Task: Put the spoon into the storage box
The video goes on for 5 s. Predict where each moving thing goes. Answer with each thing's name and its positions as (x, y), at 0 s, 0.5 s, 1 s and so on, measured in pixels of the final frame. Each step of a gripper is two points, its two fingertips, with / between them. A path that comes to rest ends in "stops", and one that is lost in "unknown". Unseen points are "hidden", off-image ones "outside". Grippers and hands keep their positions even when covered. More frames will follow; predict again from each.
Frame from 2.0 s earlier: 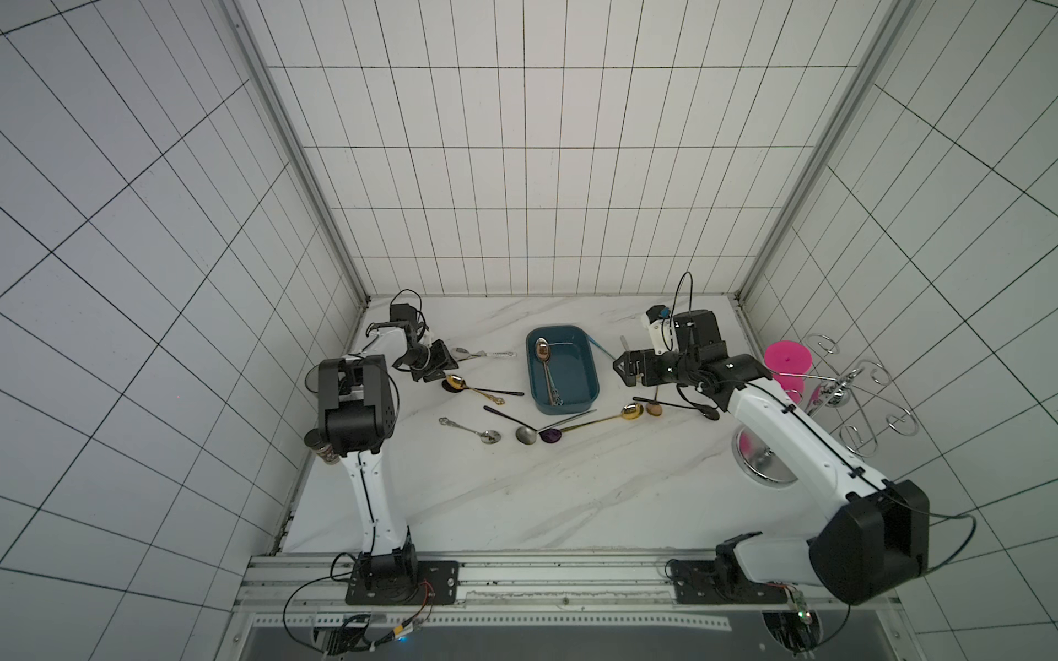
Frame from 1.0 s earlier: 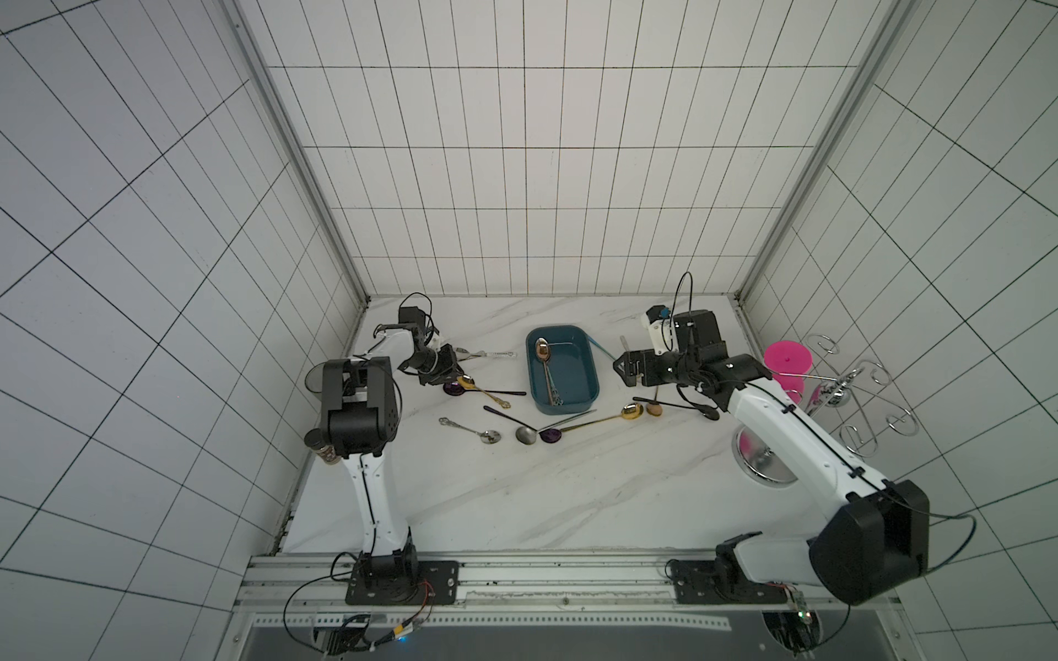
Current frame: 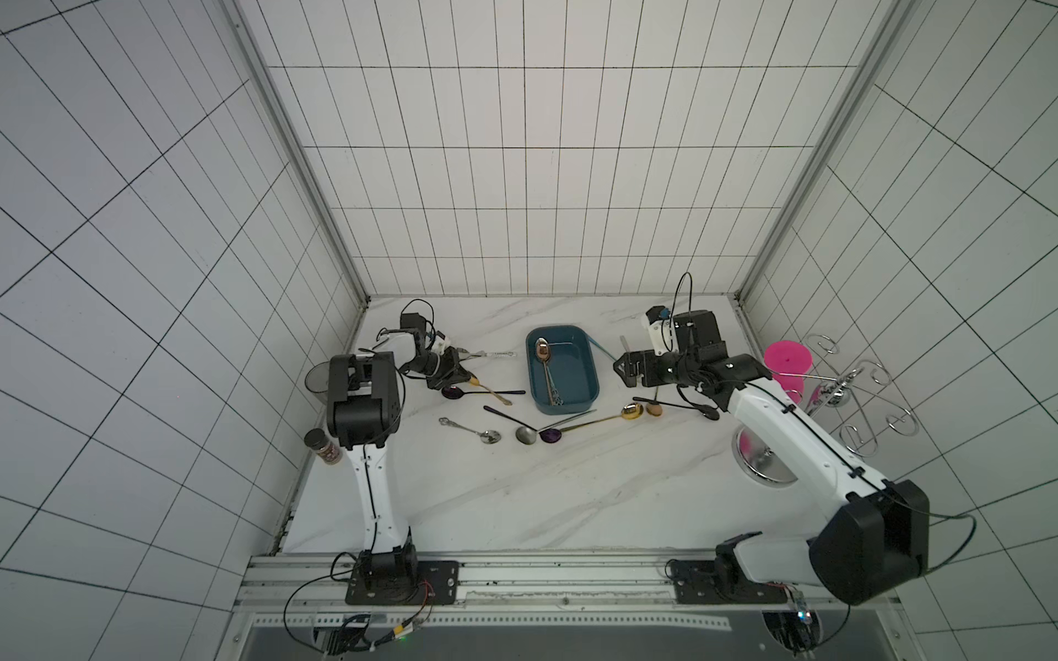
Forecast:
gold spoon with ornate handle: (486, 388) (483, 373) (498, 369) (516, 372) (525, 374) (536, 372) (555, 371) stops
robot's left gripper: (470, 379)/(471, 378) (467, 370)/(467, 370) (475, 338)/(476, 338) (510, 350)/(510, 350) (519, 349)/(519, 349) (514, 349)/(523, 349) (477, 352)/(504, 352) (424, 372)/(457, 365) (404, 388)/(436, 374) (417, 400)/(440, 385) (426, 402)/(444, 388)
robot's right gripper: (615, 366)/(651, 361) (613, 368)/(646, 363) (565, 360)/(591, 355) (538, 361)/(552, 366) (519, 374)/(526, 378) (520, 378)/(521, 378) (560, 372)/(561, 373) (563, 373)/(564, 374) (559, 364)/(564, 365) (566, 351)/(574, 353) (586, 350)/(608, 350)

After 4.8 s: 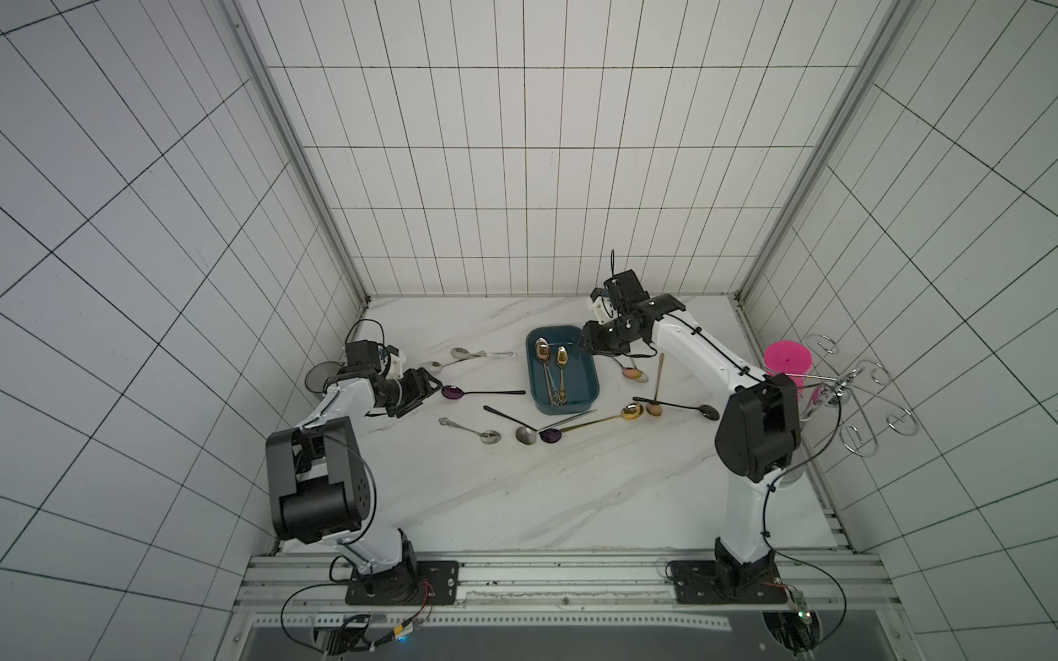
long purple spoon: (478, 392) (478, 392) (480, 392) (481, 392) (481, 388) (474, 367) (478, 353) (499, 347) (523, 371) (536, 379) (539, 376)
robot's left gripper: (422, 400)/(441, 386) (439, 398)/(456, 386) (443, 399)/(459, 387) (446, 396)/(457, 388) (453, 394)/(454, 393) (442, 374)/(442, 373) (441, 341)/(441, 341) (471, 326)/(471, 326) (506, 347)/(506, 347) (514, 344)/(515, 344) (514, 338)/(519, 346)
robot's right gripper: (577, 348)/(591, 349) (604, 350)/(634, 349) (639, 350)/(681, 349) (654, 358)/(695, 363) (655, 356)/(696, 360) (644, 360)/(683, 363) (592, 369)/(626, 355) (556, 374)/(579, 361) (533, 373)/(549, 365) (526, 377)/(538, 371) (532, 375)/(532, 375)

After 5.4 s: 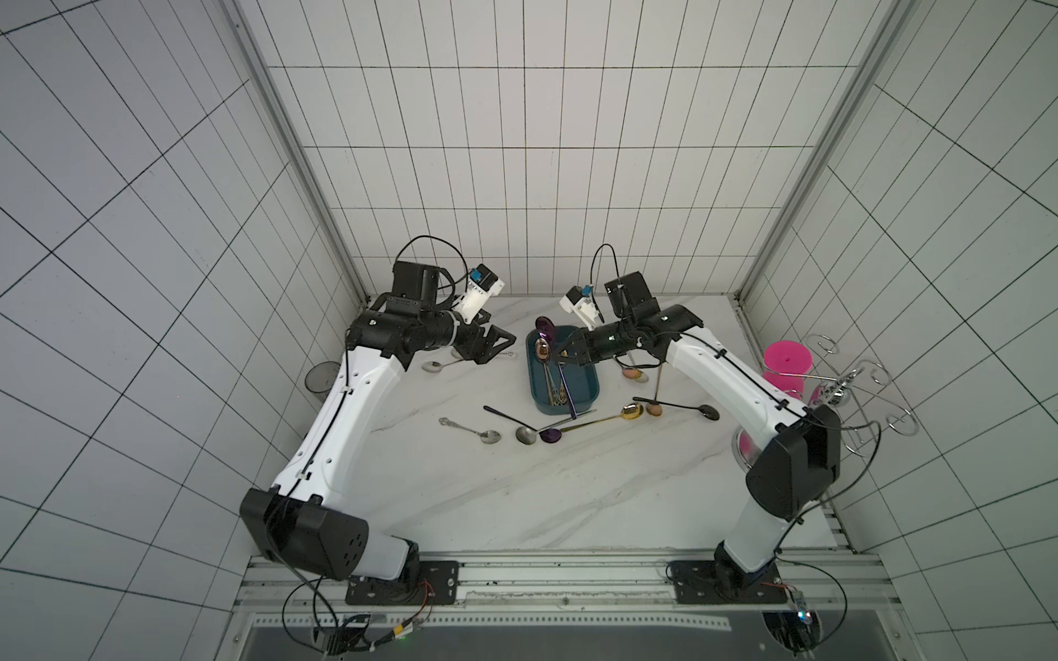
robot's left gripper: (491, 318)/(513, 340) (439, 357)/(474, 361) (414, 363)/(450, 356) (411, 362)/(447, 354) (411, 362)/(446, 353) (412, 362)/(447, 354) (412, 362)/(447, 354) (412, 361)/(447, 353) (410, 361)/(445, 353) (412, 361)/(447, 353) (439, 323)/(472, 336)
robot's right gripper: (553, 356)/(554, 356) (568, 358)/(569, 358) (571, 359)/(572, 359) (572, 353)/(573, 353) (567, 349)/(578, 350) (604, 337)/(619, 342) (631, 361)/(644, 370) (636, 368)/(645, 376) (636, 370)/(641, 375) (635, 369)/(636, 370) (653, 356)/(654, 357)

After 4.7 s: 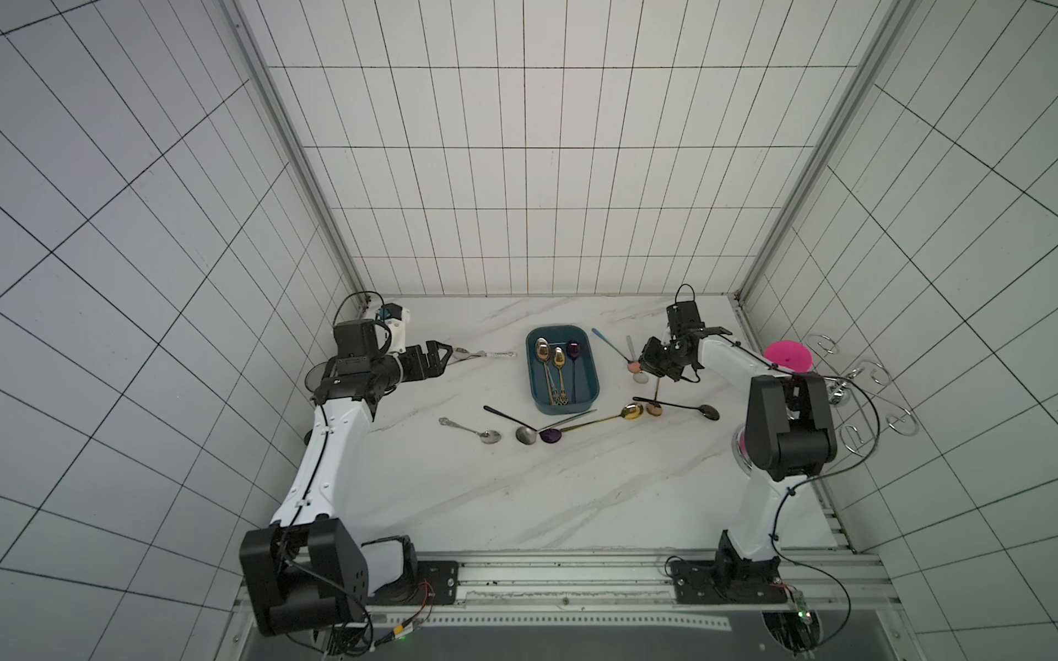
copper spoon with blue handle: (620, 352) (607, 356) (594, 359) (586, 363) (578, 366) (573, 361) (565, 338) (564, 346) (565, 355) (570, 365) (572, 365)
robot's left gripper: (416, 355)/(450, 349) (467, 313)/(492, 343) (517, 329)/(523, 371) (549, 349)/(550, 382) (559, 377)/(559, 386) (566, 376)/(566, 376) (564, 356)/(565, 356) (569, 353)/(570, 352) (575, 364)/(576, 364) (580, 366)/(581, 365) (569, 361)/(582, 352)
robot's right gripper: (642, 366)/(643, 367) (654, 356)/(655, 357) (626, 359)/(627, 359) (607, 359)/(608, 358) (603, 357)/(604, 356) (606, 361)/(622, 346) (648, 344)/(682, 341) (663, 363)/(703, 365) (663, 382)/(703, 386) (659, 400)/(698, 406) (647, 406)/(675, 415)

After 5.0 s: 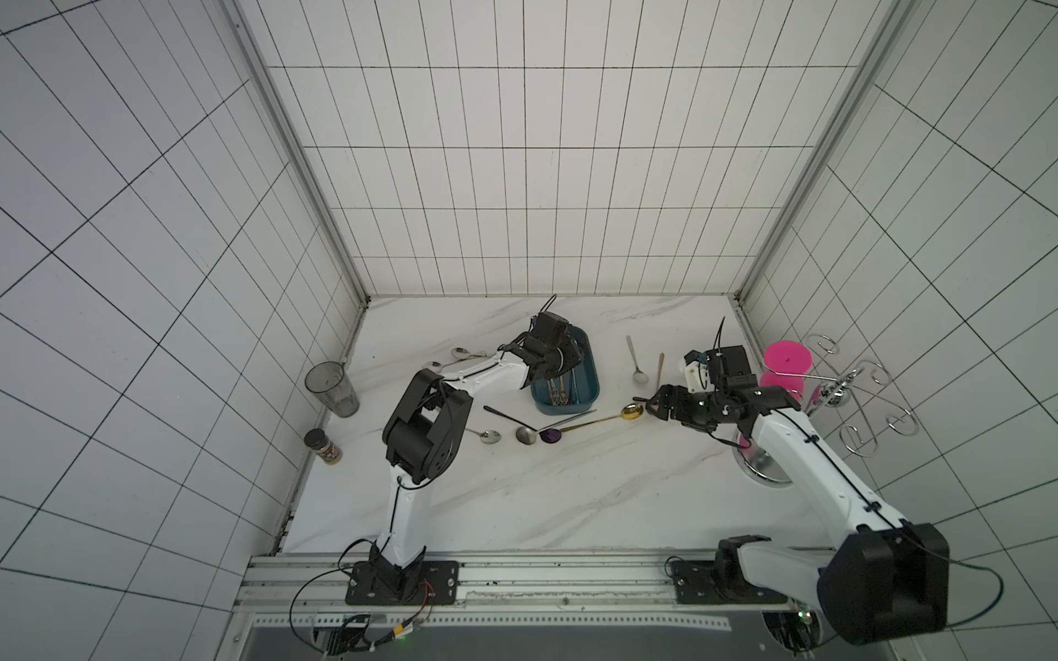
robot's left gripper: (569, 361)/(582, 352) (543, 327)/(569, 319) (517, 320)/(554, 328) (501, 325)/(537, 333) (496, 322)/(531, 330) (503, 324)/(536, 335) (504, 325)/(537, 336) (504, 325)/(537, 336) (504, 325)/(537, 336) (522, 333)/(549, 347) (562, 374)/(578, 392)
robot's right gripper: (647, 406)/(675, 415) (639, 408)/(660, 417) (634, 418)/(652, 425) (632, 411)/(642, 416) (636, 408)/(637, 408) (642, 404)/(648, 406) (634, 402)/(644, 406) (628, 406)/(636, 409) (630, 404)/(632, 405) (643, 389)/(645, 390) (628, 358)/(629, 358)

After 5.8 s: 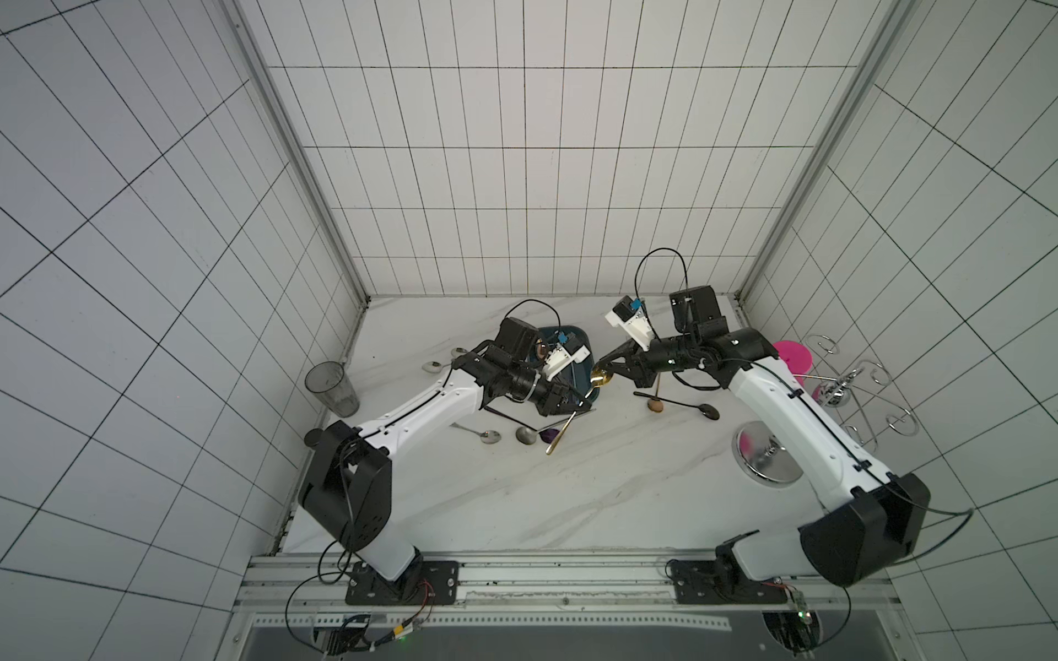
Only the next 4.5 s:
long slender gold spoon: (580, 408) (585, 387) (567, 369) (568, 360) (571, 365) stops
robot's left gripper: (590, 407)/(590, 407) (592, 388)/(593, 388) (569, 363)/(569, 363) (575, 358)/(575, 358) (566, 365)/(575, 361) (557, 357)/(576, 351) (515, 324)/(544, 322) (457, 309)/(488, 307) (456, 316)/(485, 312) (454, 317)/(484, 313)
robot's right gripper: (600, 364)/(601, 363) (617, 353)/(632, 344) (656, 360)/(683, 364) (671, 378)/(707, 391) (675, 386)/(711, 404) (682, 396)/(715, 419) (673, 390)/(708, 416) (669, 382)/(694, 410) (675, 382)/(692, 405) (677, 390)/(691, 411)

